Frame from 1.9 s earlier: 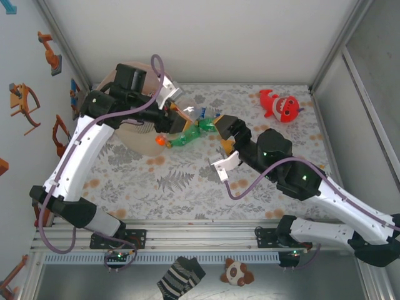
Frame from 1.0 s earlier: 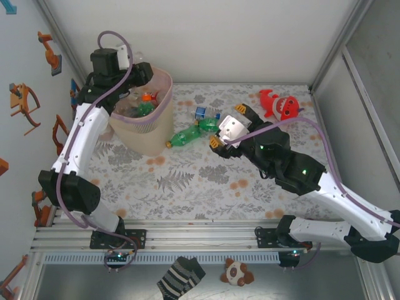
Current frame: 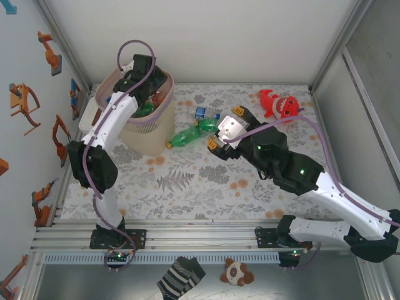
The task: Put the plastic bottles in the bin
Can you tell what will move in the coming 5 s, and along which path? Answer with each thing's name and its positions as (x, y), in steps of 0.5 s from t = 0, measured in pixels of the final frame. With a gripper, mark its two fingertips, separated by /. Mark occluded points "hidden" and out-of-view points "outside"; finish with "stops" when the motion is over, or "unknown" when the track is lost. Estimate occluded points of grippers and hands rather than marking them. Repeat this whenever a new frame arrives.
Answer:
clear bottle with orange cap: (150, 89) (151, 88) (151, 89) (149, 93) (148, 98) (146, 103) stops
blue-capped bottle with red flower label: (120, 90) hidden hidden hidden hidden (126, 82) (124, 83) (121, 92) (119, 92) stops
robot's left gripper: (147, 87)/(160, 76) (135, 75)/(152, 63) (148, 65)/(154, 62) (159, 86)/(162, 84) (156, 85)/(160, 83) (136, 67)/(139, 66) (128, 55)/(132, 55) (129, 75)/(132, 75) (126, 73)/(131, 73) (124, 74)/(130, 73) (126, 91)/(133, 91)
robot's right gripper: (212, 137)/(232, 113) (211, 137)/(231, 113) (209, 139)/(229, 114) (209, 139)/(229, 115) (210, 139)/(229, 115) (209, 139)/(228, 115) (209, 140)/(228, 115) (208, 140)/(227, 115) (210, 136)/(232, 114) (229, 117)/(255, 106) (222, 114)/(243, 107)

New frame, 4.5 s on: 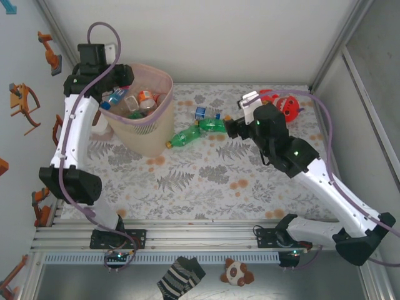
green bottle with yellow cap: (212, 125) (212, 125) (212, 125) (212, 126) (212, 128) (214, 132) (217, 133) (219, 124) (217, 108) (213, 97) (209, 94)
robot's left gripper: (124, 74)/(131, 73) (126, 92)/(133, 91) (128, 104)/(135, 103) (129, 104)/(136, 103) (129, 104)/(136, 103) (129, 104)/(136, 103) (130, 104)/(137, 102) (141, 98)/(148, 97) (164, 96)/(171, 99) (201, 103)/(205, 112) (208, 100)/(210, 112)
robot's right gripper: (229, 117)/(255, 106) (222, 114)/(242, 107) (215, 118)/(231, 110) (209, 124)/(221, 113) (209, 131)/(219, 121) (214, 141)/(223, 133) (220, 146)/(229, 140) (220, 137)/(231, 130) (216, 123)/(227, 116) (210, 116)/(218, 107) (205, 117)/(210, 107)

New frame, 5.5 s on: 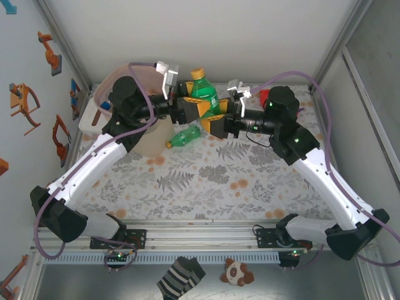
green bottle with yellow cap: (205, 97) (205, 97) (205, 92) (166, 70) (142, 68) (139, 75) (145, 78) (150, 81) (152, 83) stops
robot's left gripper: (209, 92)/(209, 107) (210, 93)/(209, 105) (206, 86)/(208, 97) (172, 63)/(179, 66) (131, 65)/(138, 58) (133, 77)/(138, 66) (140, 86)/(145, 74) (137, 86)/(143, 70) (141, 70)/(143, 66) (150, 71)/(150, 71) (150, 71)/(150, 70)
robot's right gripper: (202, 121)/(206, 110) (202, 121)/(206, 110) (214, 123)/(224, 109) (220, 123)/(233, 110) (222, 124)/(235, 111) (223, 124)/(237, 110) (226, 124)/(240, 110) stops

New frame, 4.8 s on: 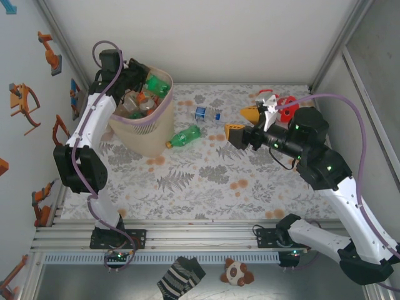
second green bottle with yellow cap: (184, 136) (184, 136) (184, 136) (184, 136) (184, 136) (186, 136) (187, 137) (189, 132) (194, 110) (199, 88) (167, 87)
robot's left gripper: (150, 71)/(150, 71) (147, 67)/(148, 66) (134, 74)/(136, 71) (121, 88)/(126, 84) (115, 96)/(121, 91) (113, 97)/(119, 93) (112, 98)/(118, 94) (111, 98)/(117, 94) (110, 99)/(116, 95) (106, 101)/(111, 97) (101, 107)/(105, 104)
robot's right gripper: (226, 126)/(240, 113) (224, 119)/(241, 111) (214, 115)/(232, 115) (204, 118)/(218, 128) (192, 129)/(203, 142) (185, 130)/(193, 143) (186, 130)/(191, 140) (193, 127)/(198, 137) (207, 98)/(215, 106) (193, 82)/(205, 83) (160, 80)/(171, 74)

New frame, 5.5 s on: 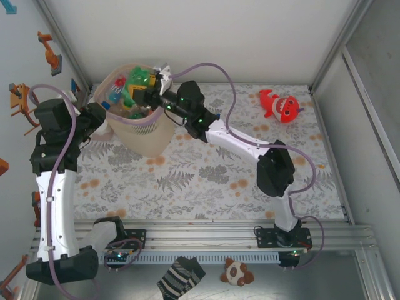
second green bottle with yellow cap: (135, 86) (124, 92) (132, 99) (134, 102) (135, 104) (133, 106) (132, 108) (132, 109) (128, 109) (124, 107) (123, 105)
robot's left gripper: (95, 112)/(100, 107) (93, 112)/(99, 107) (97, 108)/(103, 104) (113, 90)/(117, 87) (142, 79)/(145, 77) (154, 85)/(156, 84) (142, 90)/(145, 90) (143, 99)/(147, 99) (145, 104)/(148, 104) (133, 98)/(137, 97) (137, 91)/(141, 90)
robot's right gripper: (130, 86)/(138, 79) (116, 93)/(126, 85) (118, 97)/(131, 86) (140, 86)/(156, 74) (160, 91)/(178, 79) (172, 96)/(191, 85) (175, 98)/(194, 88) (178, 98)/(198, 88) (180, 98)/(199, 88) (181, 97)/(201, 87) (195, 94)/(214, 87)

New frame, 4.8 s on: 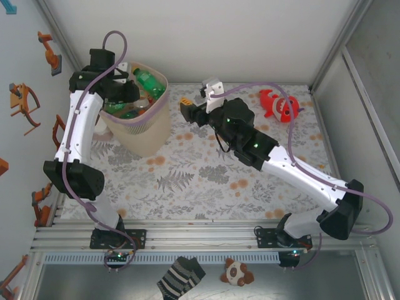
second green bottle with yellow cap: (122, 105) (125, 105) (128, 106) (129, 106) (130, 106) (130, 105) (130, 105) (130, 105) (130, 105) hidden hidden
clear bottle with blue label: hidden hidden hidden (205, 113) (205, 114) (204, 114) (205, 110) (205, 104) (206, 97) stops
robot's left gripper: (134, 95)/(138, 95) (134, 85)/(138, 85) (130, 96)/(135, 95) (128, 101)/(133, 100) (128, 103)/(133, 102) (128, 105)/(133, 103) (127, 105)/(132, 104) (130, 104)/(135, 102) (147, 94)/(160, 92) (175, 91)/(187, 90) (179, 88)/(191, 88)
robot's right gripper: (184, 98)/(204, 89) (210, 90)/(228, 85) (215, 98)/(229, 92) (212, 117)/(220, 105) (219, 122)/(223, 110) (216, 120)/(219, 111) (216, 122)/(218, 117) (218, 121)/(219, 117) (221, 116)/(223, 111) stops

